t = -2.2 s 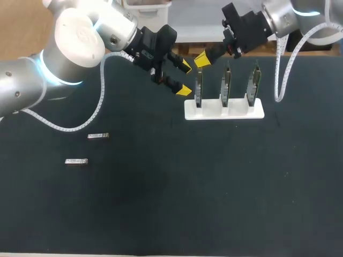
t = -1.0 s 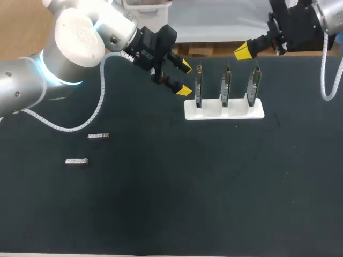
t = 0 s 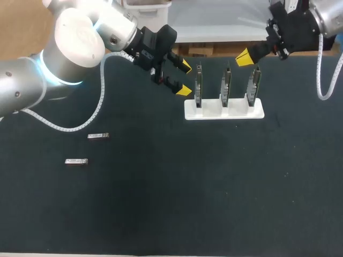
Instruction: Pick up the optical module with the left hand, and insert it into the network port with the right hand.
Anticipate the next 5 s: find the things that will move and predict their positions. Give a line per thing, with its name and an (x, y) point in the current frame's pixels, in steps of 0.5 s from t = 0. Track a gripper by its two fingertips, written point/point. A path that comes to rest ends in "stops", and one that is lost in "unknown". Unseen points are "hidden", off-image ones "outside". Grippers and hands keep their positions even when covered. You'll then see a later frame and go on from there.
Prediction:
robot's left gripper: (189, 72)/(188, 92) (189, 72)/(188, 92) (189, 72)/(188, 92) (187, 71)/(186, 92) (169, 69)/(167, 92) (133, 78)/(131, 103) (101, 94)/(101, 120) (95, 109)/(96, 135) (92, 119)/(92, 144) (92, 123)/(92, 148) (91, 126)/(90, 151)
robot's right gripper: (238, 63)/(238, 63) (237, 63)/(237, 63) (238, 65)/(237, 61) (240, 72)/(236, 55) stops

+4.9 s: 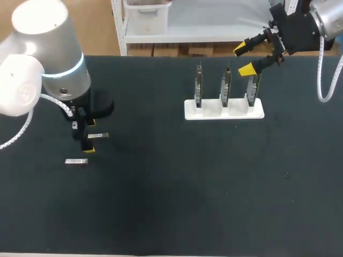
silver optical module: (98, 136) (98, 136) (99, 136) (106, 126) (125, 87) (147, 58) (167, 44) (188, 34) (206, 37) (219, 41) (231, 43)
robot's left gripper: (91, 126)/(90, 150) (93, 127)/(91, 151) (93, 135)/(91, 147) (96, 134)/(96, 137) (117, 91)/(117, 95) (141, 56)/(143, 60) (163, 41)/(164, 44) (184, 39)/(185, 42) (203, 43)/(204, 46) (218, 47)/(219, 51) (229, 50)/(229, 53)

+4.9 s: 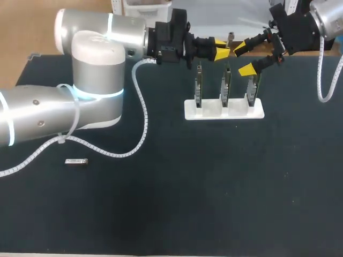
silver optical module: (229, 42) (237, 44) (235, 45) (234, 46) (233, 47) stops
robot's left gripper: (227, 49)/(227, 52) (235, 51)/(236, 54) (234, 51)/(235, 54) (233, 52)/(233, 55) stops
robot's right gripper: (240, 73)/(236, 55) (240, 73)/(236, 55) (240, 73)/(236, 55) (240, 73)/(236, 55) (240, 73)/(236, 55) (241, 72)/(236, 54) (241, 65)/(238, 47) (241, 60)/(238, 41) (237, 56)/(232, 36) (234, 54)/(229, 35) (232, 49)/(229, 41)

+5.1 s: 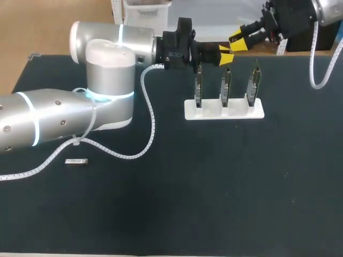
silver optical module: (233, 49) (232, 49) (232, 50) (232, 52) (233, 52) (233, 53) (233, 54) (233, 54) (234, 54) (233, 55) (231, 56)
robot's left gripper: (231, 55)/(232, 57) (231, 55)/(232, 59) (229, 49)/(233, 67) (222, 51)/(225, 73) (216, 62)/(220, 82) (217, 67)/(221, 86) stops
robot's right gripper: (231, 48)/(230, 42) (230, 47)/(229, 44) (230, 47)/(229, 44) (231, 48)/(230, 45) (231, 48)/(230, 45) (232, 49)/(231, 46) (233, 50)/(232, 47) (233, 50)/(232, 47) (233, 50)/(233, 47) (234, 51)/(233, 48) (231, 52)/(230, 49)

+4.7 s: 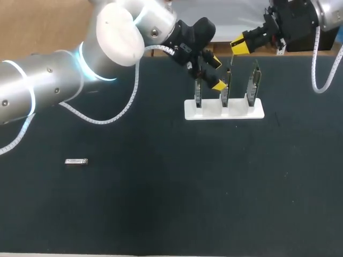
silver optical module: (233, 55) (230, 57) (229, 60) (228, 61) (228, 60) (228, 60) (228, 63) (228, 64) stops
robot's right gripper: (233, 51)/(232, 48) (229, 54)/(229, 51) (229, 56)/(227, 53) (228, 57)/(227, 55) (227, 55)/(226, 52) (227, 57)/(226, 54) (227, 59)/(226, 56) (227, 61)/(226, 58) (230, 62)/(225, 47) (227, 53)/(227, 51) (227, 54)/(227, 54)

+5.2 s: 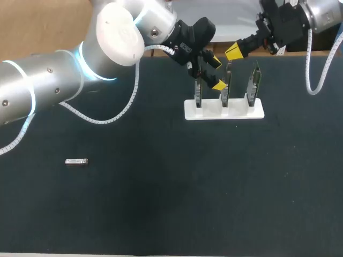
silver optical module: (229, 67) (228, 71) stops
robot's right gripper: (227, 57)/(227, 56) (226, 62)/(226, 62) (226, 64)/(226, 64) (226, 65)/(226, 65) (227, 54)/(227, 54) (246, 54)/(246, 54) (265, 55)/(265, 55) (273, 59)/(273, 59) (274, 59)/(274, 59) (271, 60)/(271, 60) (271, 61)/(268, 55)

